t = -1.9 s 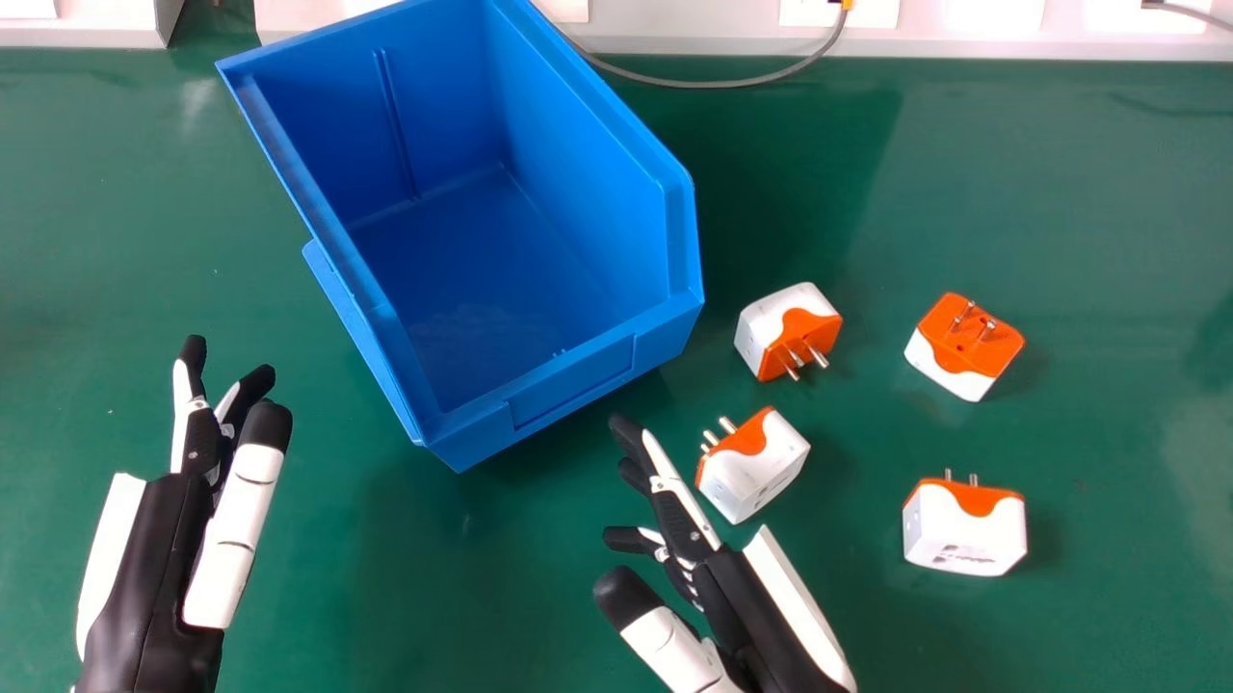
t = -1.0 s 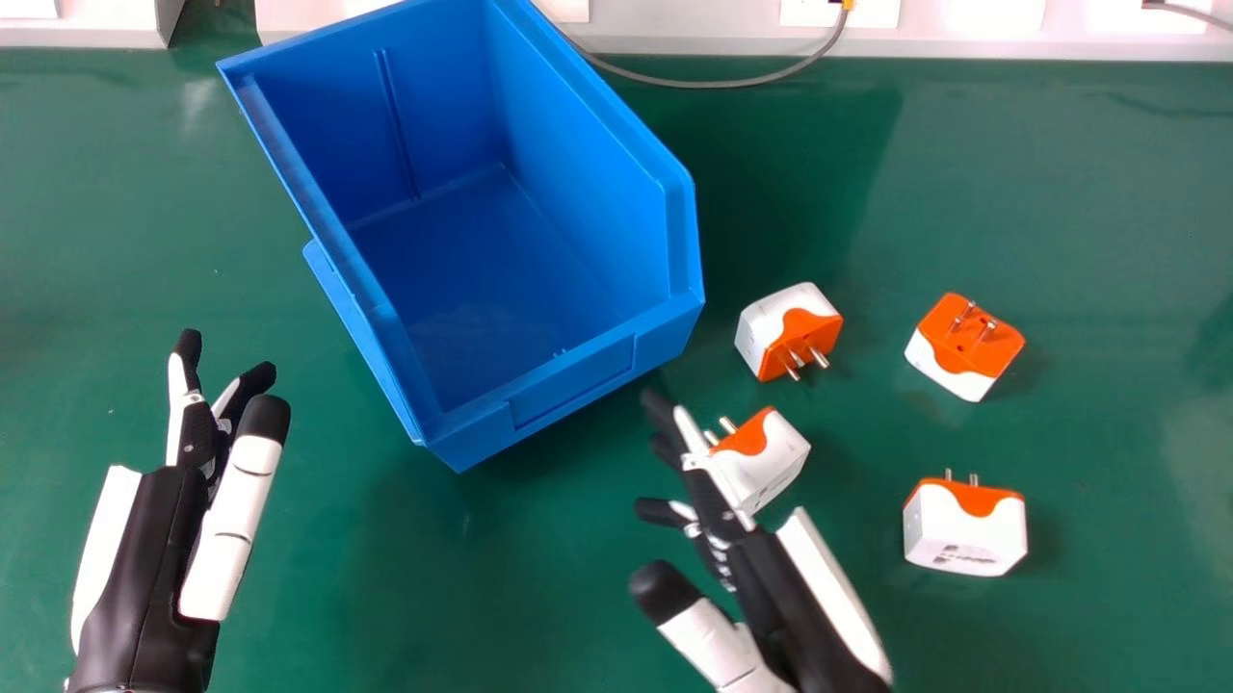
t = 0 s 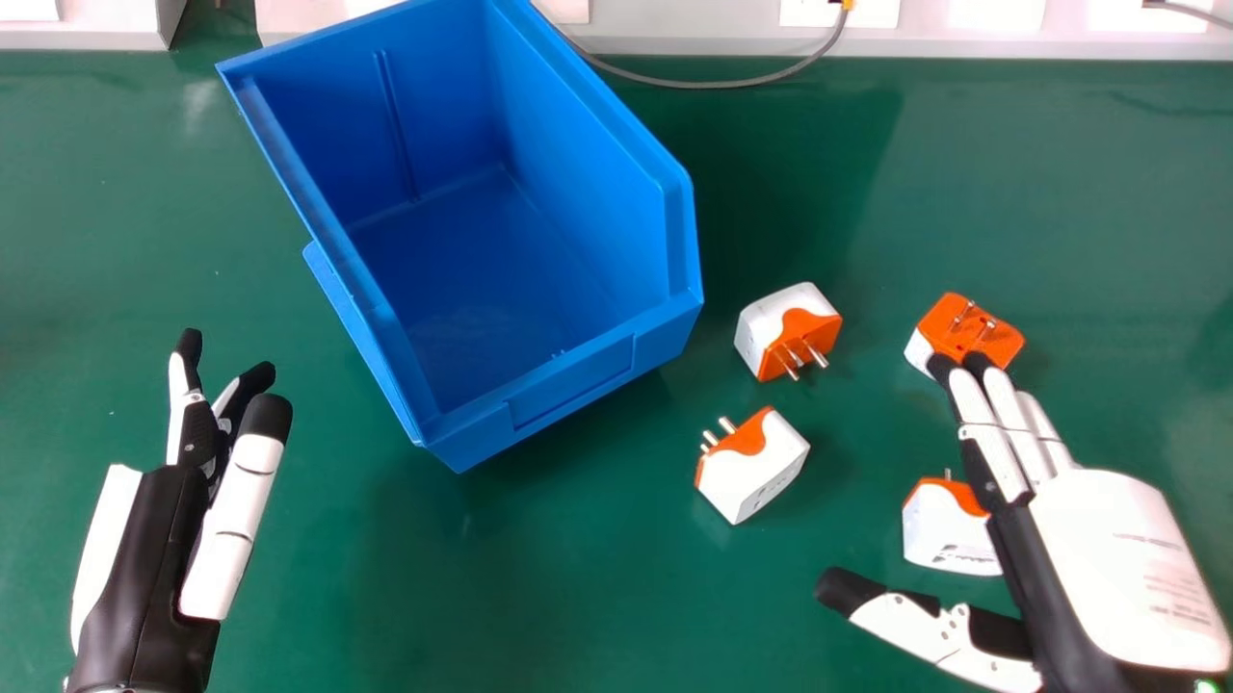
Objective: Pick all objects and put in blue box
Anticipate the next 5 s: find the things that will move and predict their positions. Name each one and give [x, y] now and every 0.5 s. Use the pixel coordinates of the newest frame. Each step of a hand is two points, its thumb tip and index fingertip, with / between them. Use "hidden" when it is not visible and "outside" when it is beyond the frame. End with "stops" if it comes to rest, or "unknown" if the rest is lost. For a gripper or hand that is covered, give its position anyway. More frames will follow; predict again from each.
white and orange plug adapter: [967, 526] [967, 526] [967, 526] [967, 526] [967, 526] [967, 526] [970, 509] [971, 500] [966, 526] stops
left robot hand: [272, 402]/[191, 335] [287, 400]/[208, 331] [310, 400]/[233, 329] [310, 397]/[235, 323] [304, 397]/[229, 323] [298, 400]/[224, 325] [291, 399]/[216, 324] [287, 403]/[212, 326] [289, 400]/[213, 324] [291, 385]/[218, 312] [293, 381]/[220, 310]
right robot hand: [825, 585]/[934, 362] [865, 579]/[969, 414] [902, 622]/[948, 431] [931, 628]/[936, 435] [946, 626]/[934, 447] [949, 616]/[936, 451] [985, 563]/[970, 452] [999, 549]/[977, 451] [1003, 573]/[975, 477] [990, 547]/[973, 447] [965, 522]/[948, 418]

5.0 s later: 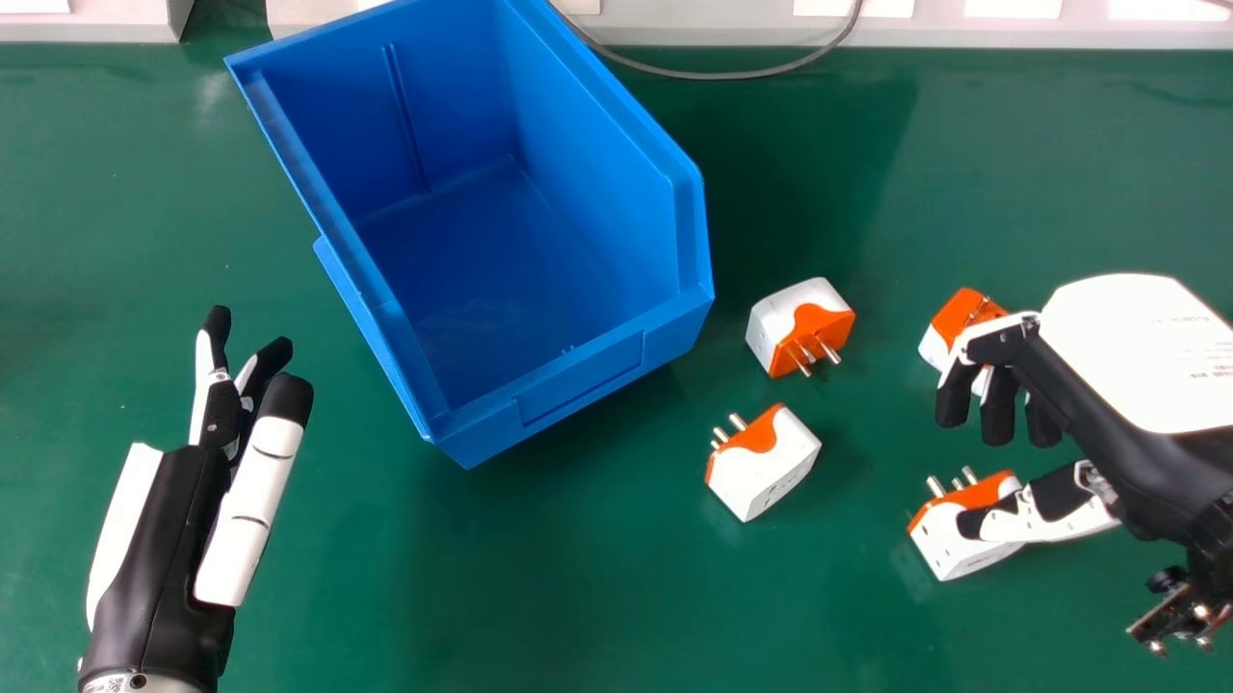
white and orange plug adapter: [973, 524] [973, 524] [973, 524] [973, 524] [973, 524] [971, 523] [969, 522] [967, 522] [929, 457] [831, 388] [695, 317]
left robot hand: [293, 381]/[220, 310] [289, 383]/[218, 312] [283, 381]/[216, 310] [275, 385]/[206, 314] [274, 387]/[204, 316] [269, 388]/[198, 316] [265, 389]/[193, 316] [260, 391]/[187, 316] [270, 383]/[195, 307] [277, 376]/[203, 303] [283, 370]/[209, 301]
right robot hand: [965, 522]/[948, 418] [965, 576]/[931, 452] [1000, 654]/[886, 381] [1000, 668]/[867, 431] [1015, 662]/[888, 462] [1011, 634]/[900, 469] [1006, 606]/[913, 476] [1002, 577]/[925, 483] [941, 522]/[882, 419] [838, 457]/[786, 349] [706, 384]/[655, 277]

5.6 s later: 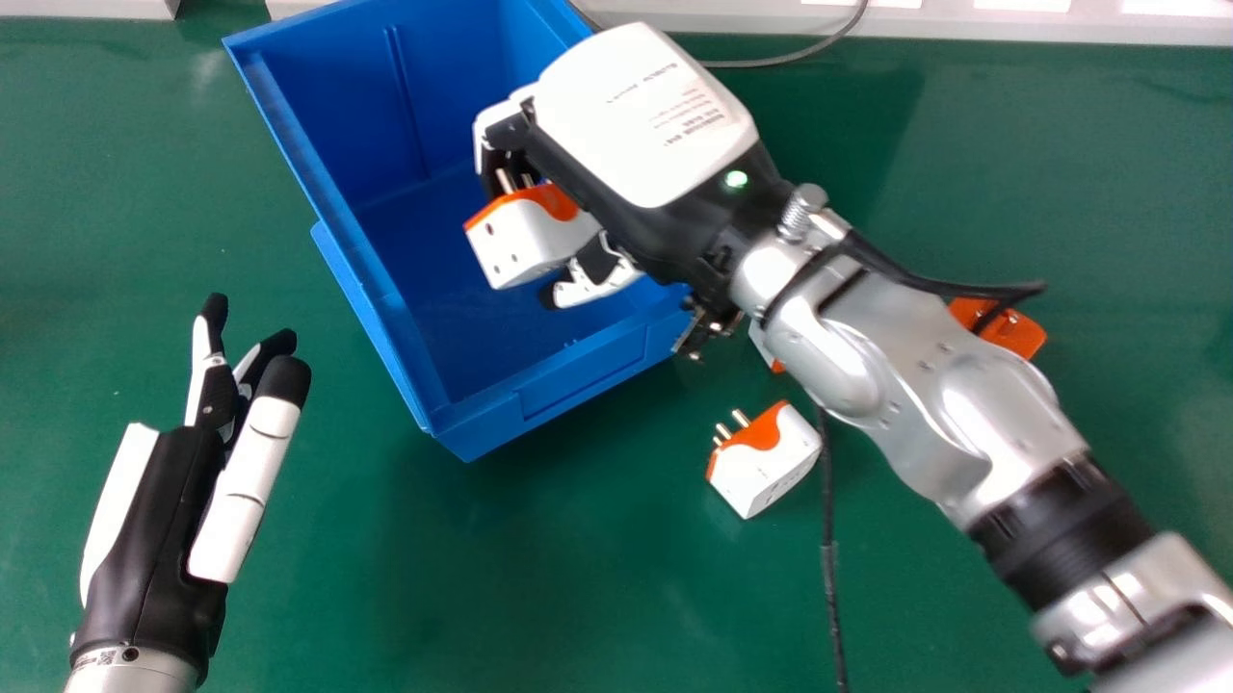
white and orange plug adapter: [532, 231] [484, 248] [465, 238] [447, 227] [439, 223] [439, 223] [433, 226] [432, 227] stops
left robot hand: [291, 364]/[218, 298] [299, 366]/[220, 302] [304, 363]/[222, 297] [310, 359]/[224, 291] [316, 355]/[227, 284] stops
right robot hand: [547, 296]/[497, 191] [512, 304]/[455, 206] [512, 327]/[431, 170] [512, 349]/[408, 134] [566, 355]/[426, 114] [704, 410]/[563, 158] [817, 550]/[691, 300] [838, 583]/[708, 363] [838, 585]/[700, 400] [837, 586]/[697, 433] [830, 582]/[714, 449]

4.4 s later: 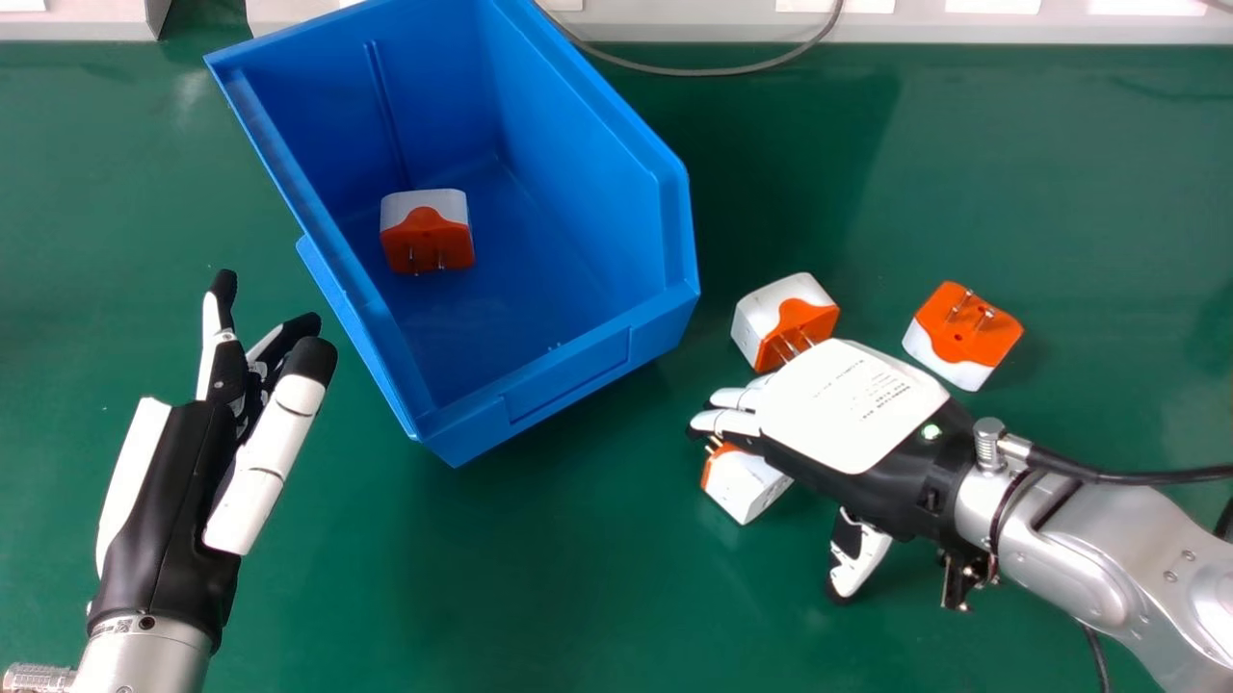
white and orange plug adapter: [761, 462] [772, 475] [783, 489] [794, 502] [703, 422] [611, 333] [518, 206] [486, 218] [470, 264] [492, 262] [507, 260]
right robot hand: [838, 587]/[694, 429] [832, 583]/[710, 446] [825, 578]/[727, 463] [819, 574]/[744, 479] [716, 497]/[645, 395] [617, 408]/[550, 300] [531, 275]/[466, 166] [505, 279]/[444, 176] [493, 318]/[437, 223] [509, 325]/[441, 211] [549, 381]/[504, 171]

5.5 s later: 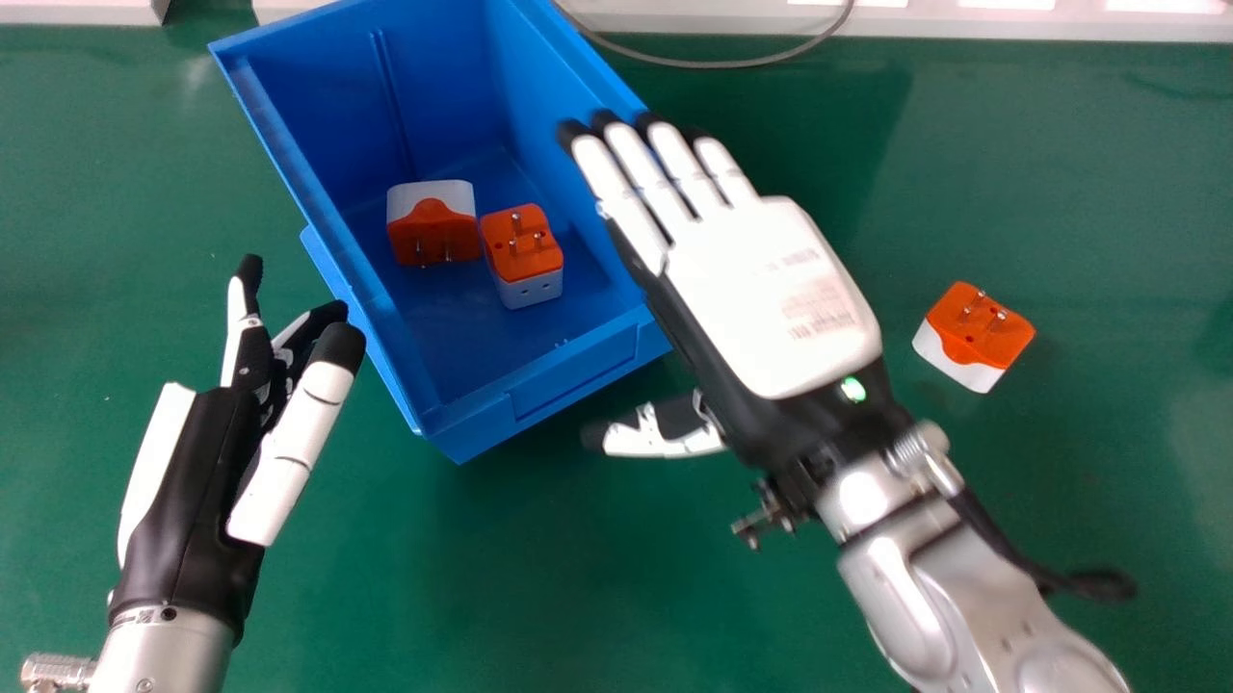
left robot hand: [345, 331]/[252, 260] [342, 332]/[250, 262] [339, 334]/[247, 264] [335, 335]/[245, 266] [334, 340]/[242, 270] [336, 338]/[241, 265] [337, 333]/[242, 264] [329, 337]/[235, 265] [320, 340]/[228, 267] [312, 340]/[221, 268] [306, 339]/[213, 264]
right robot hand: [589, 437]/[566, 131] [704, 426]/[718, 147] [819, 415]/[869, 164] [923, 400]/[1002, 173] [927, 409]/[990, 206] [913, 413]/[951, 232] [921, 408]/[958, 236] [927, 411]/[966, 246] [934, 408]/[968, 258] [939, 403]/[960, 276] [940, 404]/[953, 303]

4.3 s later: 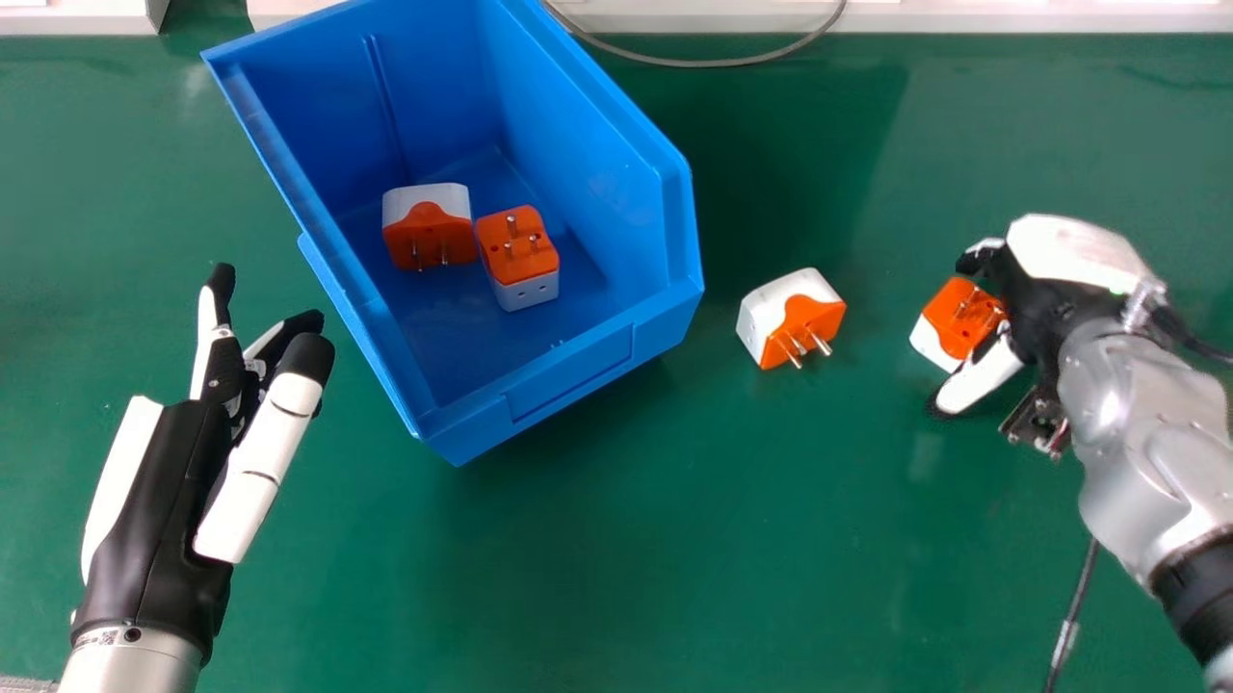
white and orange plug adapter: [971, 333] [972, 350] [969, 365] [958, 376] [880, 359] [701, 298] [564, 250] [505, 250] [479, 276] [453, 302] [443, 312]
left robot hand: [314, 341]/[223, 270] [308, 340]/[216, 266] [306, 336]/[214, 261] [310, 328]/[219, 254] [317, 323]/[225, 252] [329, 322]/[235, 255] [338, 324]/[244, 259] [341, 326]/[247, 262] [342, 327]/[248, 263] [343, 329]/[248, 263] [324, 349]/[225, 281]
right robot hand: [938, 402]/[963, 266] [939, 404]/[956, 292] [937, 413]/[942, 313] [931, 434]/[918, 327] [854, 426]/[828, 309] [670, 376]/[638, 245] [538, 326]/[500, 200] [489, 305]/[443, 154] [472, 304]/[416, 100] [456, 303]/[390, 47] [491, 331]/[444, 46]

